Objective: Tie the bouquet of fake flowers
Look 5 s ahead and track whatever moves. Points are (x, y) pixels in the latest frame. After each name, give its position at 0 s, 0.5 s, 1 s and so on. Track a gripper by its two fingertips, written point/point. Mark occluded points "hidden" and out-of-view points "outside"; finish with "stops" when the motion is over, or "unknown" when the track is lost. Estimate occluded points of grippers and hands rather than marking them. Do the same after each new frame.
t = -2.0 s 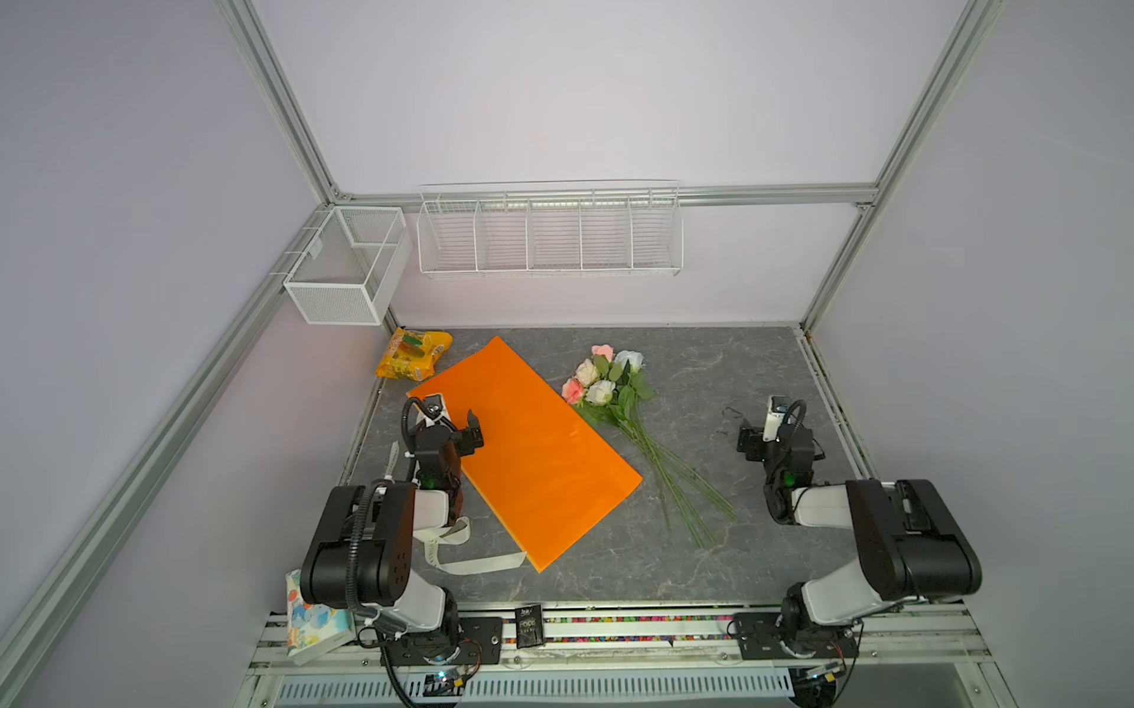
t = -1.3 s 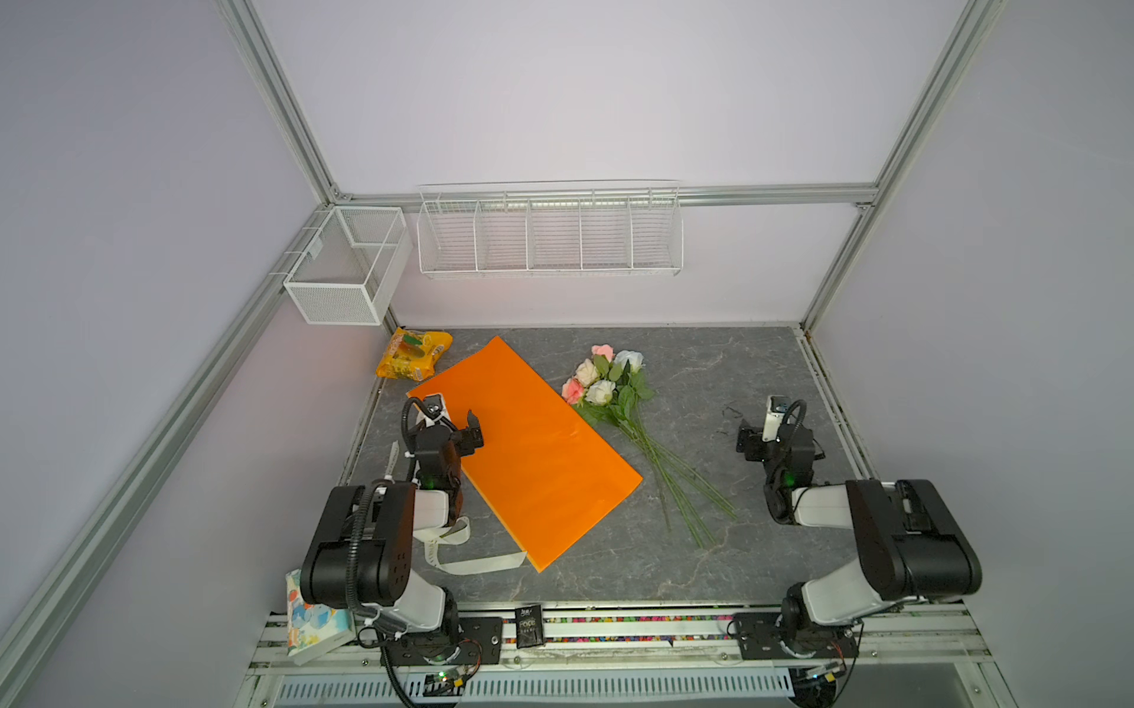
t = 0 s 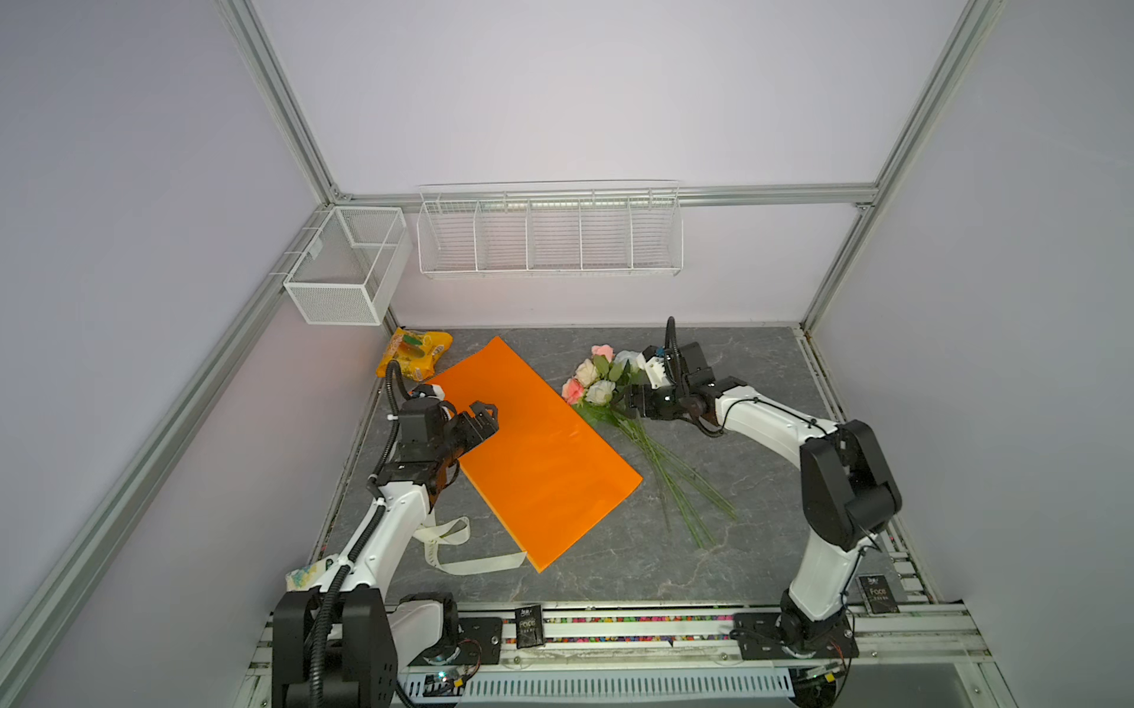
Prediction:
orange wrapping paper: (524, 450) (524, 450) (524, 450) (528, 449) (548, 447) (576, 450) (582, 452) (599, 459) stops
light pink rose: (629, 416) (629, 416) (670, 403) (719, 391) (753, 391) stops
bluish white rose: (643, 418) (643, 418) (684, 408) (731, 400) (762, 400) stops
coral pink rose: (626, 430) (626, 430) (662, 416) (706, 404) (737, 400) stops
cream rose: (629, 425) (629, 425) (669, 410) (715, 399) (749, 396) stops
white rose: (640, 441) (640, 441) (677, 425) (722, 413) (755, 411) stops
robot's left gripper: (462, 431)/(494, 409) (496, 458)/(525, 436) (511, 459)/(541, 440) (527, 461)/(558, 444) (580, 463)/(610, 452) (603, 451)/(635, 443) (516, 446)/(548, 431) (513, 455)/(545, 440) (523, 465)/(553, 448) (536, 458)/(560, 441) (561, 424)/(583, 409)
robot's right gripper: (611, 406)/(637, 408) (583, 429)/(610, 431) (610, 413)/(637, 419) (680, 392)/(706, 404) (704, 394)/(732, 406) (670, 411)/(692, 417) (600, 433)/(621, 436) (627, 439)/(646, 447) (641, 446)/(651, 464) (627, 452)/(638, 469) (617, 456)/(631, 470)

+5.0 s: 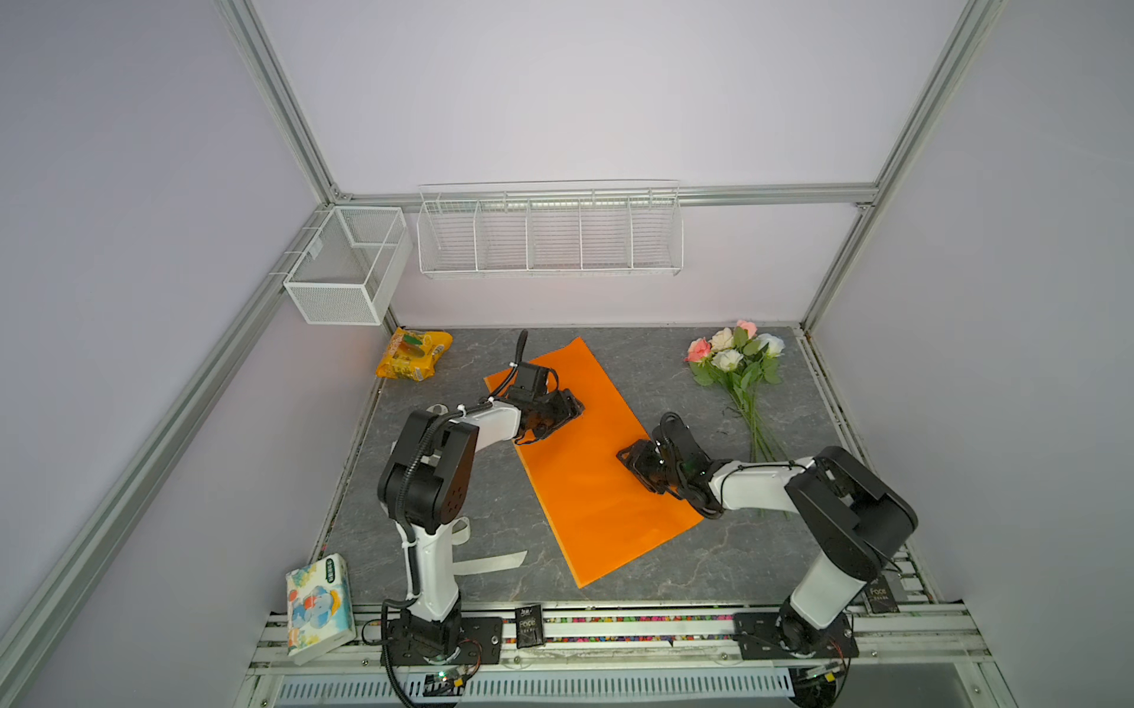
robot's left gripper: (561, 424)/(583, 409) (564, 414)/(592, 399) (507, 450)/(537, 432) (474, 490)/(502, 465) (473, 494)/(501, 469) (480, 493)/(507, 468) (483, 493)/(511, 469) (484, 494)/(512, 470) (485, 494)/(513, 469) (522, 518)/(543, 497) (553, 542)/(568, 524)
robot's right gripper: (617, 456)/(631, 470) (603, 453)/(624, 457) (585, 562)/(601, 533) (592, 589)/(604, 560) (582, 582)/(594, 559) (582, 572)/(587, 564) (583, 571)/(591, 559) (586, 581)/(601, 556) (589, 576)/(598, 562) (597, 560)/(602, 554) (593, 561)/(597, 556)

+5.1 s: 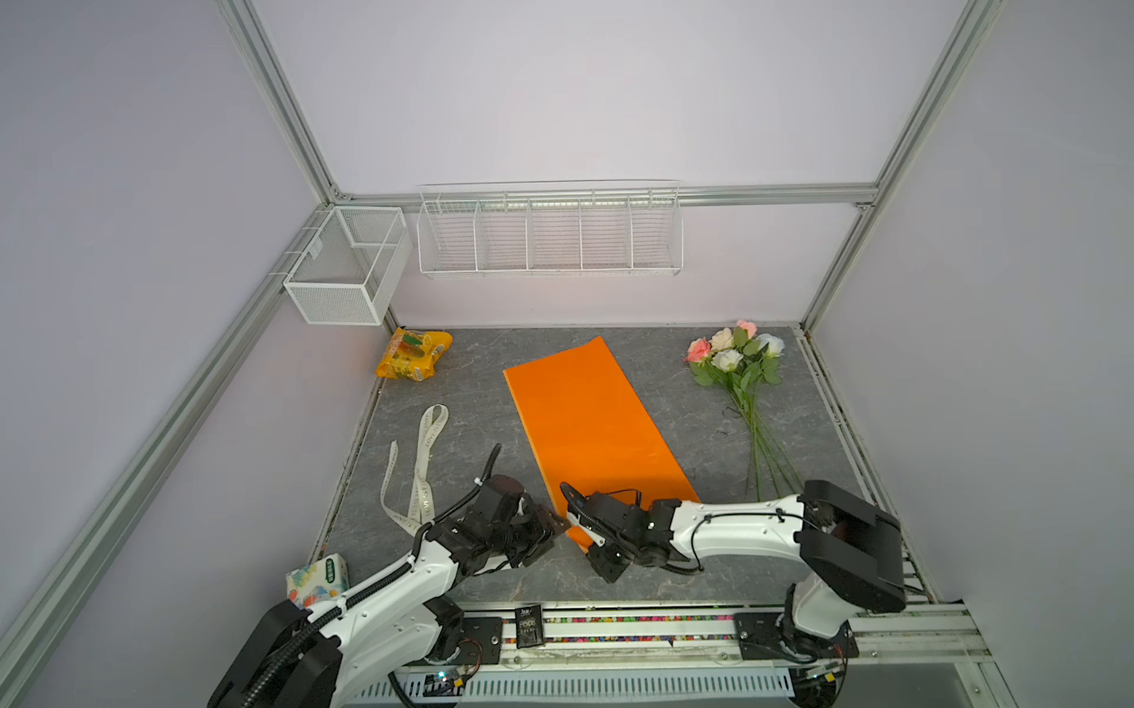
robot's left gripper: (553, 543)/(568, 526) (569, 542)/(576, 534) (570, 538)/(571, 537) (570, 538)/(571, 538) (569, 539)/(570, 539) (567, 540)/(568, 539) (543, 498)/(559, 487) (556, 469)/(567, 466) (576, 450)/(587, 448) (561, 477)/(571, 474) (552, 497)/(562, 493)
robot's right gripper: (593, 561)/(597, 556) (591, 560)/(596, 555) (592, 559)/(600, 551) (595, 555)/(598, 552) (593, 558)/(596, 555) (594, 554)/(595, 553) (604, 511)/(605, 511) (679, 454)/(680, 454) (730, 442)/(730, 442) (767, 429)/(768, 429) (759, 410)/(760, 410)

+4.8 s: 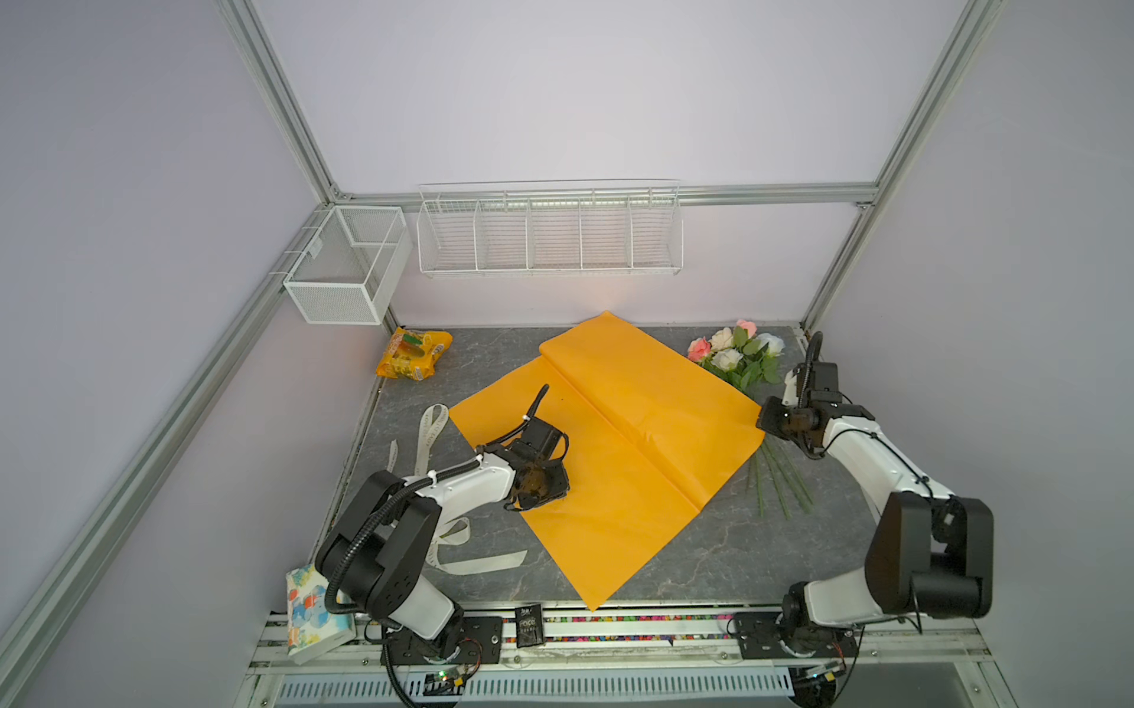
light pink rose: (753, 391) (753, 391) (753, 391) (753, 391) (753, 391) (753, 391) (753, 391) (753, 391) (753, 391) (769, 392) (780, 394)
bluish white rose: (762, 400) (762, 400) (762, 400) (762, 400) (762, 400) (762, 400) (762, 400) (762, 400) (762, 400) (778, 399) (789, 400)
cream rose: (749, 396) (749, 396) (749, 396) (749, 396) (749, 396) (749, 396) (749, 396) (749, 396) (749, 396) (764, 401) (774, 404)
white rose: (755, 411) (755, 411) (755, 411) (755, 411) (755, 411) (755, 411) (755, 411) (755, 411) (754, 411) (770, 416) (780, 419)
robot's left gripper: (553, 495)/(563, 490) (544, 506)/(555, 501) (544, 461)/(558, 456) (541, 455)/(554, 450) (546, 460)/(558, 456) (552, 476)/(562, 472) (551, 482)/(562, 477) (557, 460)/(569, 455) (559, 468)/(571, 464) (576, 480)/(587, 475) (595, 479)/(605, 473)
robot's right gripper: (765, 421)/(766, 421) (731, 401)/(732, 401) (707, 382)/(723, 385) (604, 430)/(611, 430) (621, 420)/(625, 420) (615, 424)/(619, 422) (662, 393)/(679, 393) (763, 412)/(777, 418) (745, 416)/(764, 419) (774, 422)/(786, 427) (784, 422)/(790, 426)

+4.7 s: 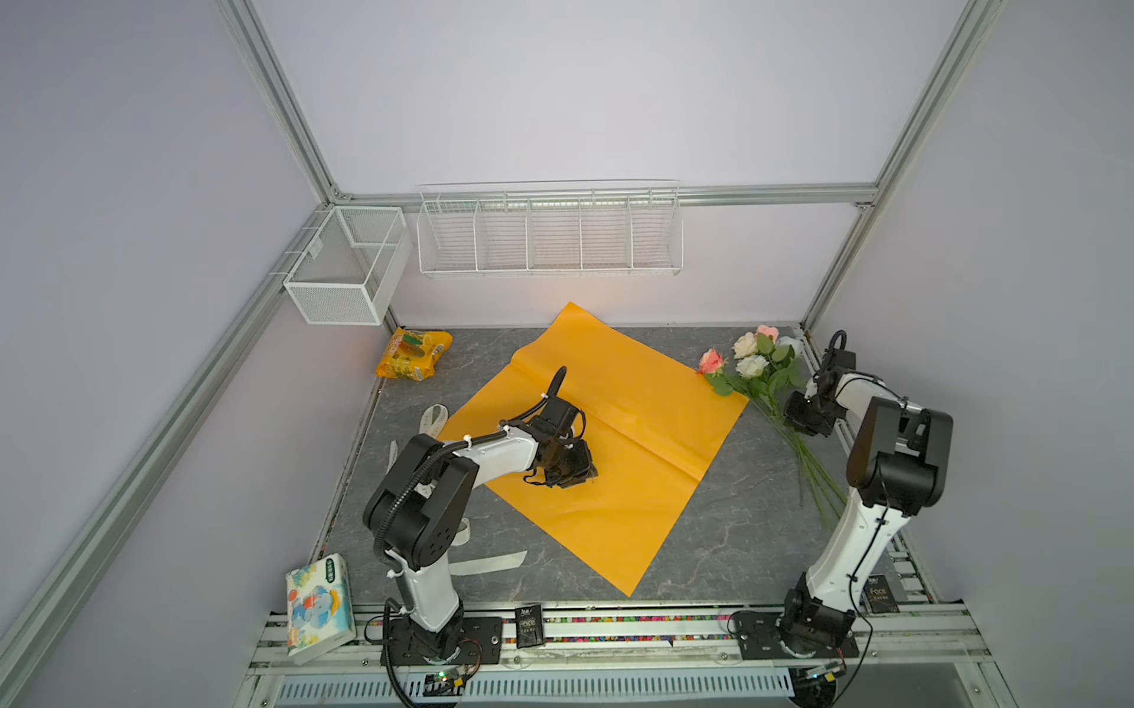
light pink rose: (780, 393) (780, 395) (782, 397) (788, 398) (788, 396) (787, 395) (788, 372) (717, 352) (594, 371) (574, 376) (578, 384)
robot's left gripper: (585, 479)/(596, 474) (595, 479)/(606, 473) (593, 472)/(605, 466) (591, 473)/(604, 467) (591, 467)/(603, 462) (590, 465)/(603, 461) (586, 457)/(602, 452) (520, 441)/(544, 429) (499, 452)/(520, 438) stops
robot's right gripper: (786, 425)/(794, 429) (777, 418)/(787, 425) (780, 419)/(788, 423) (780, 419)/(791, 424) (781, 402)/(791, 406) (779, 405)/(788, 408) (790, 393)/(792, 394) (702, 384)/(703, 384) (586, 384)/(587, 384) (573, 399)/(574, 399) (577, 403)/(580, 403)

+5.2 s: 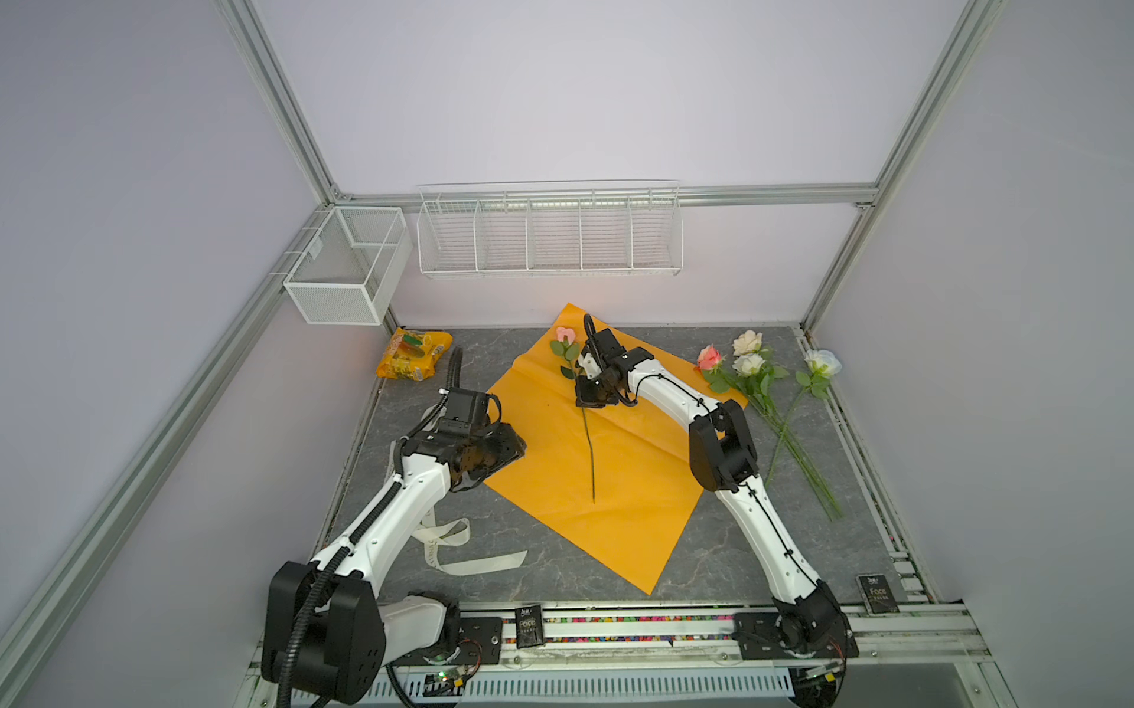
bluish white rose: (799, 407) (799, 407) (799, 407) (799, 407) (798, 407) (797, 378) (690, 366) (606, 374) (596, 376) stops
robot's left gripper: (503, 458)/(523, 445) (506, 457)/(526, 444) (549, 452)/(573, 441) (596, 459)/(622, 451) (609, 456)/(637, 449) (642, 439)/(681, 436) (529, 412)/(566, 395) (502, 434)/(537, 414) (509, 436)/(543, 415) (596, 423)/(630, 410) (681, 433)/(718, 428)
robot's right gripper: (577, 403)/(579, 403) (574, 401)/(585, 402) (705, 345)/(722, 350) (791, 417)/(806, 425) (784, 408)/(796, 415) (793, 404)/(794, 405) (669, 370)/(670, 370) (588, 380)/(589, 380) (591, 391)/(596, 392) (710, 357)/(722, 361) (772, 414)/(784, 418)

